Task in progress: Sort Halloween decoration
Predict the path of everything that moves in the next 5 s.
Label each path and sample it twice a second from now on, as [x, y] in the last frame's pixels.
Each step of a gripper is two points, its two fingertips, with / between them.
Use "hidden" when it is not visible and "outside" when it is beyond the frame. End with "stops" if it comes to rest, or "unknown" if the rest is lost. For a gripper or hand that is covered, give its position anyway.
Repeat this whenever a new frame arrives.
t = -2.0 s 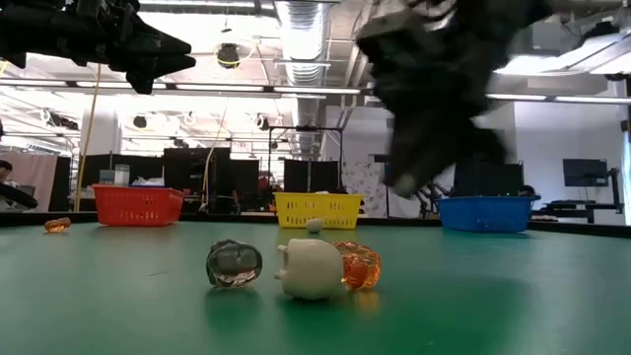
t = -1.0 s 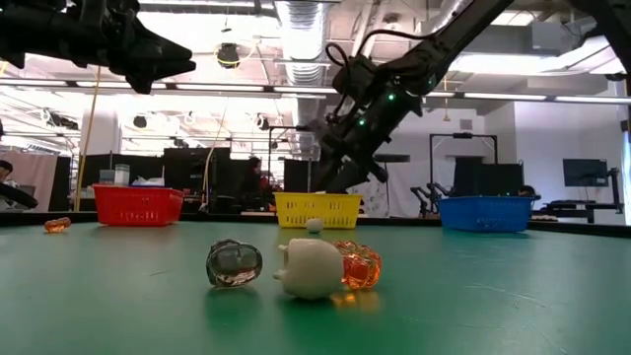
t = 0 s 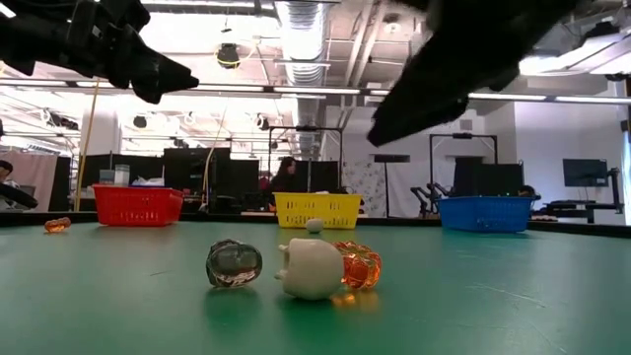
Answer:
white skull decoration: [311, 268] [311, 268] [270, 269] [270, 269] [268, 269] [253, 271] stops
orange translucent pumpkin: [356, 265] [356, 265] [349, 264] [345, 264] [342, 263] [346, 265] [327, 240] [293, 197] [236, 168] [144, 161] hidden
robot's left gripper: [197, 80]/[190, 72] [198, 77]/[191, 68] [198, 77]/[191, 69] [198, 77]/[191, 68] [198, 77]/[191, 68] [198, 77]/[191, 68] [198, 77]/[191, 69] [198, 77]/[191, 69] [199, 78]/[193, 70] [184, 52]/[181, 44] [181, 53]/[178, 45]
robot's right gripper: [376, 126]/[371, 145] [337, 188]/[319, 192] [366, 284]/[344, 268] [350, 275]/[338, 267] [343, 267]/[327, 258] [327, 282]/[313, 273] [359, 353]/[338, 330] [333, 285]/[324, 275] [200, 144]/[205, 145] [134, 146]/[140, 147] [145, 162]/[157, 164]

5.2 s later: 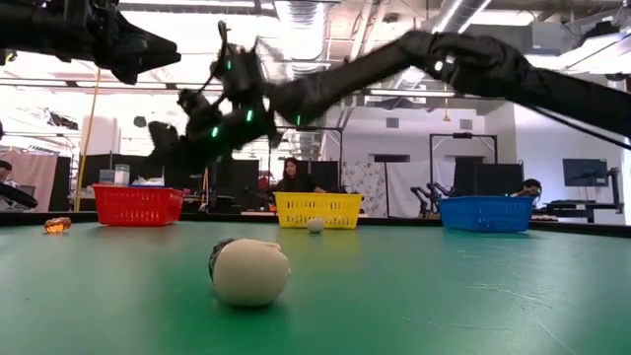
orange translucent pumpkin: [57, 225] [57, 225] [57, 225] [57, 225] [57, 225] [67, 216] [106, 182] hidden hidden hidden hidden
robot's left gripper: [181, 56]/[177, 48] [159, 98]/[151, 87] [118, 163]/[113, 154] [62, 215]/[59, 216] [59, 226]/[55, 227] [54, 230]/[51, 231] [128, 169]/[127, 169] [138, 169]/[142, 170] [165, 159]/[170, 148] [293, 172]/[289, 173] [334, 192]/[331, 198]
robot's right gripper: [147, 159]/[166, 162] [286, 106]/[293, 112] [354, 63]/[358, 70] [385, 37]/[384, 52] [386, 38]/[384, 53] [393, 39]/[390, 54] [406, 18]/[401, 37] [408, 21]/[403, 39] [410, 26]/[404, 43] [412, 23]/[406, 42] [431, 41]/[422, 56]

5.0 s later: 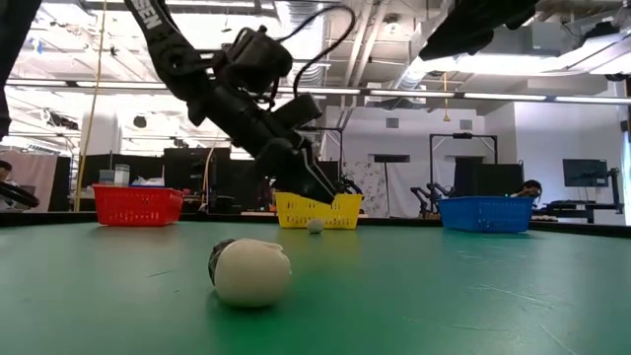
white skull decoration: [314, 225] hidden hidden hidden [303, 157] hidden hidden hidden hidden hidden hidden
robot's left gripper: [334, 192]/[331, 198] [327, 228]/[324, 234] [322, 230]/[321, 233] [329, 198]/[329, 199] [318, 155]/[320, 154] [311, 169]/[316, 167] [273, 90]/[277, 83] [232, 35]/[232, 25] [159, 71]/[144, 53] outside outside
robot's right gripper: [431, 41]/[422, 56] [430, 40]/[421, 55] [430, 40]/[421, 55] [430, 39]/[421, 55] [420, 37]/[414, 53] [394, 83]/[397, 91] [389, 190]/[391, 190] [362, 211]/[362, 211] [373, 170]/[373, 170] [358, 107]/[358, 107] [353, 98]/[353, 98]

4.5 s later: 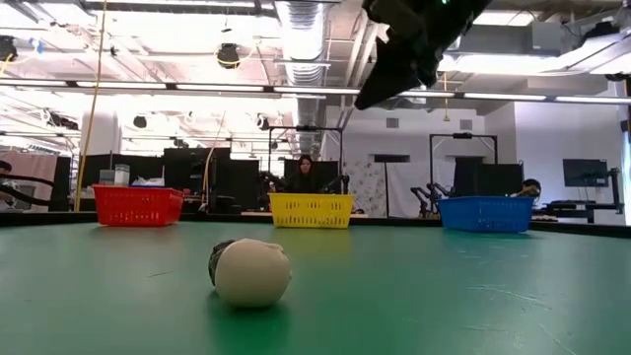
robot's left gripper: outside outside outside outside [198, 146]/[184, 150] [402, 109]/[405, 106] [472, 151]/[477, 149] [473, 171]/[484, 169] [384, 115]/[391, 115] [280, 17]/[279, 6] outside
robot's right gripper: [358, 107]/[358, 107] [353, 98]/[353, 98] [352, 100]/[352, 100] [352, 100]/[353, 100] [407, 62]/[407, 62] [457, 59]/[457, 60] [459, 59]/[459, 59] [458, 58]/[459, 58] [468, 46]/[468, 47] [402, 21]/[400, 24] [255, 103]/[242, 130]

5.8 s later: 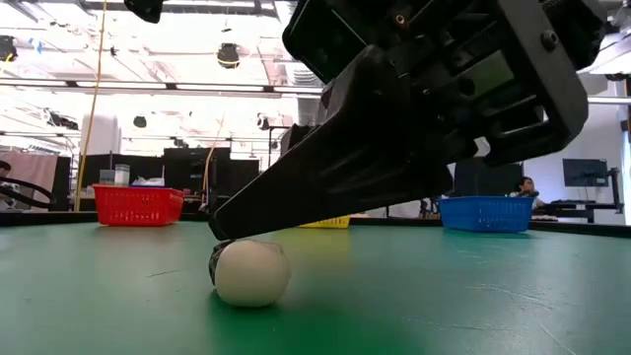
white skull decoration: [252, 272] [266, 264] stops
dark translucent skull: [234, 263] [237, 253] [232, 249] [234, 252] hidden hidden hidden hidden hidden hidden hidden
robot's left gripper: outside outside outside outside outside [195, 12]/outside [216, 47]/[206, 38] [217, 49]/[206, 39] [213, 49]/[199, 37] [217, 45]/[206, 32] [217, 49]/[206, 36]
robot's right gripper: [232, 210]/[222, 223] [243, 244]/[237, 248] [228, 232]/[226, 231] [224, 288]/[221, 274] [317, 178]/[311, 179] [436, 149]/[439, 149] [478, 194]/[490, 191] [461, 174]/[486, 175] [530, 154]/[568, 177] outside outside

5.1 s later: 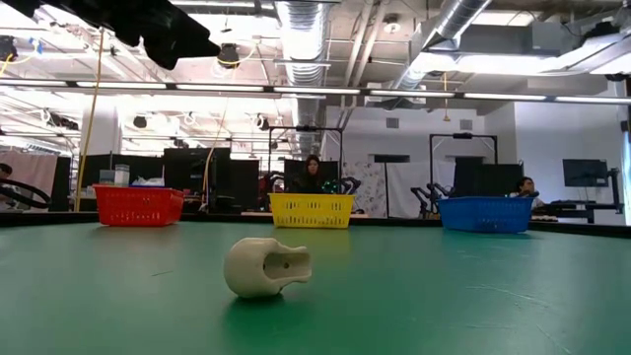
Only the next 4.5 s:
white skull decoration: [266, 267] [266, 267] [266, 267] hidden hidden hidden [315, 170] hidden hidden hidden
robot's left gripper: [219, 48]/[209, 35] [217, 42]/[205, 28] [214, 43]/[200, 30] [215, 42]/[200, 31] [215, 44]/[200, 33] [214, 44]/[199, 33] [214, 43]/[199, 33] [214, 43]/[199, 33] [211, 22]/[190, 8] outside
robot's right gripper: outside outside/[437, 73] [268, 115]/[267, 161] [183, 310]/[192, 292] [215, 281]/[214, 275] [257, 122]/[262, 123] [294, 162]/[299, 162] [295, 163]/[310, 165] [413, 120]/[425, 135] outside

